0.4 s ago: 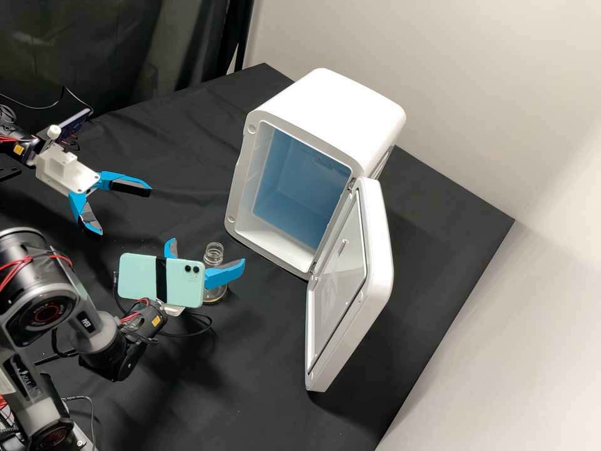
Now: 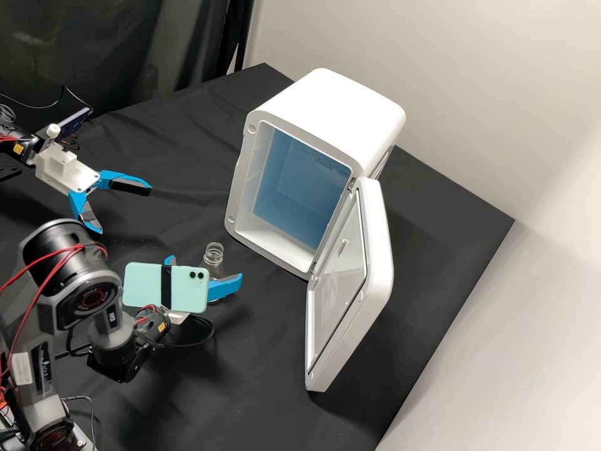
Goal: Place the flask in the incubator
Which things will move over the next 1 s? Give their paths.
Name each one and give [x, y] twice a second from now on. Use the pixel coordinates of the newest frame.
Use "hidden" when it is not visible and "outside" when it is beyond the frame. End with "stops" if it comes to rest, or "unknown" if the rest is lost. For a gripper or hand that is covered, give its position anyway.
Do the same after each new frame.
robot's right gripper: [211, 288] [225, 284] [231, 278]

